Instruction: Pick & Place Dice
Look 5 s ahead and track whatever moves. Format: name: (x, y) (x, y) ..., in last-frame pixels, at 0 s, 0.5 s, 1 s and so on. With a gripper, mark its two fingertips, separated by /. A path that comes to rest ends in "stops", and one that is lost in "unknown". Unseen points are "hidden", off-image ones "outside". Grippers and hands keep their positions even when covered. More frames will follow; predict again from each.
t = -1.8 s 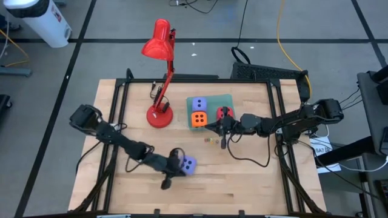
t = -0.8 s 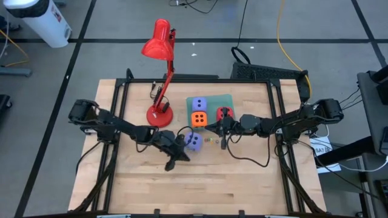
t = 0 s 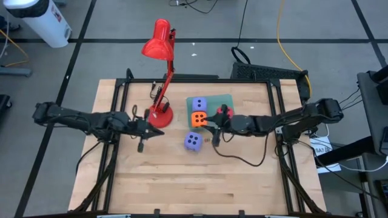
large purple die: (193, 142) (193, 142) (193, 141) (193, 141) (193, 137) (193, 140) (188, 147) (186, 150) (193, 131) (206, 110) (211, 106)
robot's left gripper: (164, 133)/(164, 133) (157, 124)/(157, 124) (156, 124)/(156, 124) (156, 124)/(156, 124) (156, 124)/(156, 125) (156, 124)/(156, 125) (156, 125)/(156, 125) (157, 126)/(157, 126) (157, 126)/(157, 126) (159, 126)/(159, 126) (161, 130)/(161, 130)
robot's right gripper: (201, 124)/(203, 119) (194, 136)/(197, 123) (189, 144)/(192, 129) (190, 144)/(195, 129) (191, 145)/(196, 131) (191, 148)/(195, 134) (186, 156)/(188, 141) (185, 157)/(186, 141) (192, 140)/(194, 122) (205, 107)/(213, 93) (211, 113)/(214, 98)

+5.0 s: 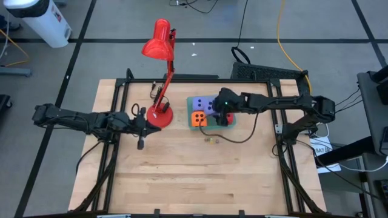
large purple die: (211, 106) (211, 110) (212, 112) (215, 115) (210, 117) (209, 118) (212, 118) (212, 119) stops
red die: (225, 116) (226, 118) (228, 121) (228, 121) (226, 121) (225, 122) (226, 122) (229, 123) stops
robot's left gripper: (161, 130)/(161, 130) (160, 132)/(160, 132) (161, 133)/(161, 133) (170, 132)/(170, 132) (170, 133)/(170, 133) (170, 133)/(170, 133) (170, 133)/(170, 133) (170, 133)/(170, 133) (169, 133)/(169, 134) (182, 134)/(182, 134) (187, 128)/(187, 128)
robot's right gripper: (211, 113)/(214, 98) (211, 119)/(213, 104) (212, 120)/(214, 105) (214, 122)/(216, 106) (211, 127)/(213, 112) (212, 124)/(215, 110) (215, 126)/(218, 112) (219, 127)/(221, 113) (217, 126)/(220, 111) stops

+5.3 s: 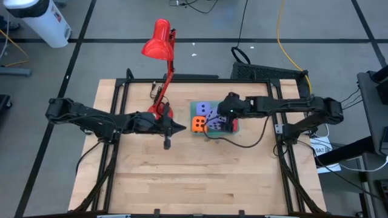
robot's left gripper: (186, 128)/(186, 128) (167, 120)/(167, 120) (141, 116)/(141, 116) (149, 124)/(149, 124) (147, 117)/(147, 117) (150, 119)/(150, 119) (150, 119)/(150, 120) (150, 119)/(151, 120) (151, 120)/(151, 121) stops
robot's right gripper: (217, 120)/(221, 105) (216, 106)/(222, 89) (235, 107)/(236, 102) (237, 116)/(237, 116) (237, 119)/(237, 119) (235, 124)/(235, 124) (227, 133)/(227, 133) (217, 147)/(218, 142) (215, 146)/(218, 139) (214, 146)/(217, 141) (216, 144)/(219, 138)

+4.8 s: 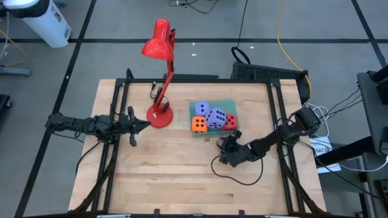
tiny purple die: (217, 142) (216, 142) (216, 142) (216, 142) (216, 147) (222, 128) (233, 102) hidden hidden hidden hidden
robot's right gripper: (216, 144)/(219, 138) (215, 143)/(218, 138) (215, 142)/(216, 140) (215, 143)/(216, 141) (216, 148)/(216, 146) (222, 129)/(223, 126) (233, 102)/(234, 100) (227, 104)/(228, 103) (225, 107)/(227, 105) (225, 108)/(230, 103) (226, 107)/(230, 103)

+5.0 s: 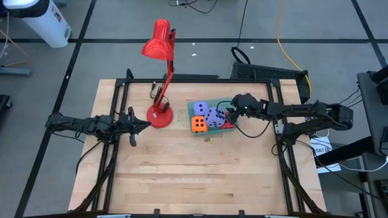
robot's left gripper: (151, 123)/(151, 124) (151, 123)/(151, 124) (151, 123)/(151, 124) (160, 124)/(160, 124) (185, 119)/(185, 120) (207, 114)/(207, 114) (217, 110)/(217, 110) (217, 106)/(217, 106) (191, 108)/(191, 108) (161, 118)/(161, 118) (158, 122)/(158, 122)
robot's right gripper: (226, 107)/(230, 103) (223, 108)/(225, 105) (223, 107)/(228, 101) (220, 108)/(224, 98) (217, 109)/(220, 97) (217, 108)/(220, 96) (216, 109)/(219, 97) (216, 108)/(219, 96) (223, 105)/(227, 94) (229, 108)/(229, 108) (230, 111)/(230, 111)

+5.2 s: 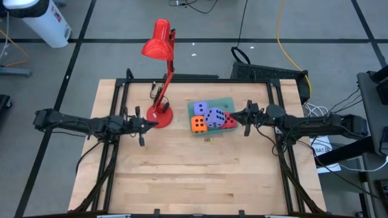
robot's right gripper: (230, 113)/(230, 113) (229, 115)/(229, 115) (227, 123)/(227, 123) (229, 137)/(229, 137) (218, 146)/(218, 146) (215, 152)/(217, 147) (206, 149)/(212, 142) (210, 147)/(216, 140) (206, 147)/(211, 140) (204, 149)/(209, 142) (204, 147)/(207, 141)

